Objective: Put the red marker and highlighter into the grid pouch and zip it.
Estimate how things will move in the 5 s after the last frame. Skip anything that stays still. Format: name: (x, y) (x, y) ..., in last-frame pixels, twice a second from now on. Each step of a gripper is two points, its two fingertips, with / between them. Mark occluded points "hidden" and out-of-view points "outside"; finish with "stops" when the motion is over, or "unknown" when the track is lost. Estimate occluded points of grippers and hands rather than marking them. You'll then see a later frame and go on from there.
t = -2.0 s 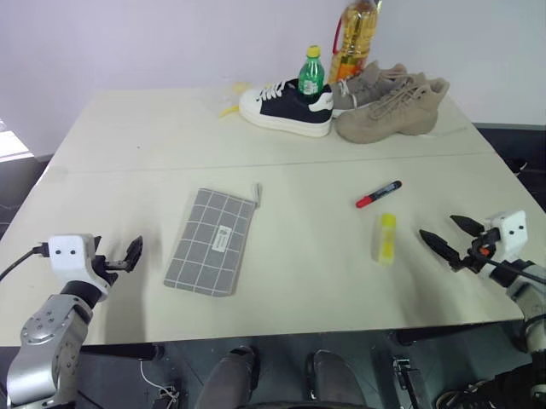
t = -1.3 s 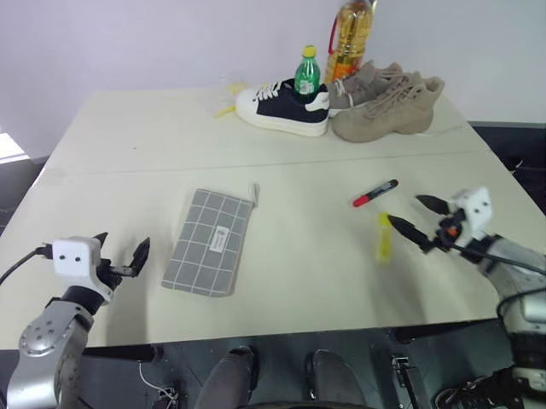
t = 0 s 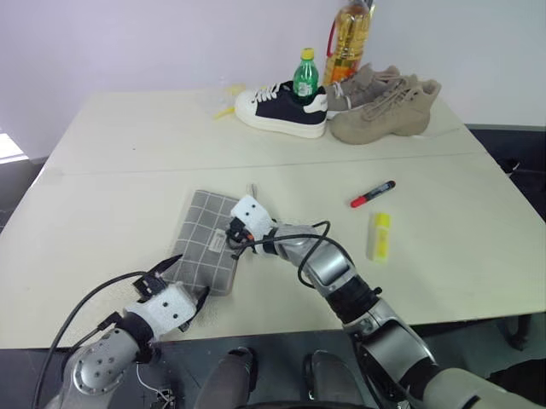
gray grid pouch: (206, 243) (203, 244) (199, 246) (199, 246) (195, 244) (195, 239) (209, 228) (262, 216) (270, 215) (266, 209) (263, 204)
yellow highlighter: (381, 237) (378, 237) (374, 235) (373, 235) (370, 234) (369, 233) (375, 235) (373, 233) (375, 235) stops
red and black marker: (373, 194) (369, 193) (365, 193) (364, 193) (361, 192) (360, 192) (366, 193) hidden (366, 193) stops
left gripper: (183, 254)/(208, 286) (204, 257)/(223, 293) (207, 287)/(223, 331) (206, 266)/(222, 306) (206, 259)/(217, 286) (196, 269)/(200, 279) (197, 257)/(201, 263) (218, 238)/(224, 244) (226, 237)/(232, 242) (226, 232)/(232, 236) (229, 231)/(235, 233)
right gripper: (226, 233)/(229, 228) (223, 235)/(227, 230) (222, 236)/(225, 231) (221, 236)/(224, 231) (220, 237)/(224, 232) (220, 238)/(224, 233) (243, 212)/(248, 206) (299, 191)/(316, 168) (319, 196)/(335, 176) (311, 196)/(321, 183) (300, 193)/(303, 191)

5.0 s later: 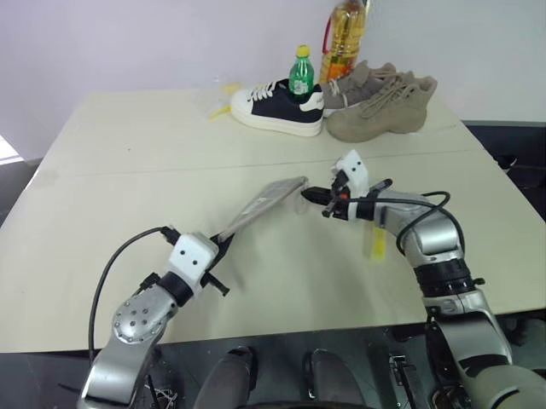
gray grid pouch: (263, 204) (273, 192) (289, 190) (287, 188) (279, 186) (295, 186) (286, 179) (282, 182) (279, 186) (286, 206) (283, 193)
yellow highlighter: (379, 237) (379, 237) (379, 237) (379, 237) (379, 237) (379, 237) (369, 216) (343, 203) (317, 190) (303, 207) hidden
left gripper: (229, 231)/(235, 233) (249, 219)/(254, 222) (259, 213)/(264, 216) (256, 211)/(261, 214) (247, 210)/(252, 213) (262, 205)/(267, 210) (250, 199)/(256, 203) (246, 204)/(252, 208) (242, 209)/(247, 213) (250, 221)/(255, 226) (242, 208)/(247, 212)
right gripper: (300, 193)/(303, 191) (280, 208)/(282, 204) (270, 220)/(273, 217) (308, 211)/(318, 201) (375, 193)/(397, 170) (363, 238)/(381, 211) (373, 228)/(381, 216) (348, 214)/(355, 201) (322, 200)/(329, 185) (302, 202)/(305, 191) (337, 173)/(362, 157)

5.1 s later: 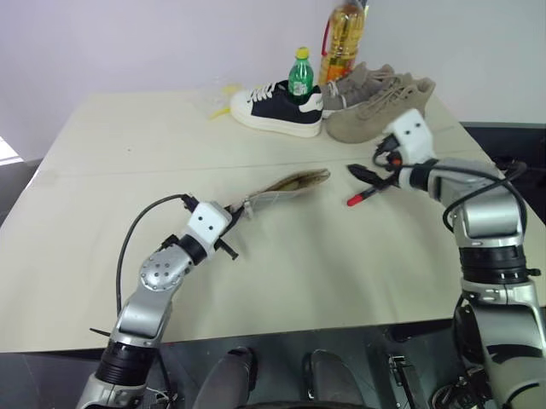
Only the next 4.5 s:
gray grid pouch: (282, 188) (280, 187) (277, 185) (279, 184) (288, 190) (292, 186) (285, 163) (284, 155) (278, 173) (273, 186)
red and black marker: (369, 193) (366, 193) (358, 189) (336, 172) (321, 191) (311, 198) hidden hidden hidden hidden
left gripper: (239, 204)/(244, 208) (241, 206)/(246, 209) (242, 206)/(248, 209) (241, 204)/(246, 208) (250, 208)/(255, 213) (257, 204)/(261, 209) (253, 188)/(257, 192) (254, 185)/(259, 188) (247, 195)/(252, 197) (230, 201)/(248, 206)
right gripper: (346, 166)/(377, 147) (357, 190)/(365, 183) (355, 188)/(362, 185) (337, 176)/(342, 169) (320, 193)/(323, 184) (306, 190)/(316, 165) (290, 184)/(308, 149) (266, 197)/(281, 176) (316, 157)/(323, 146) (337, 156)/(346, 143)

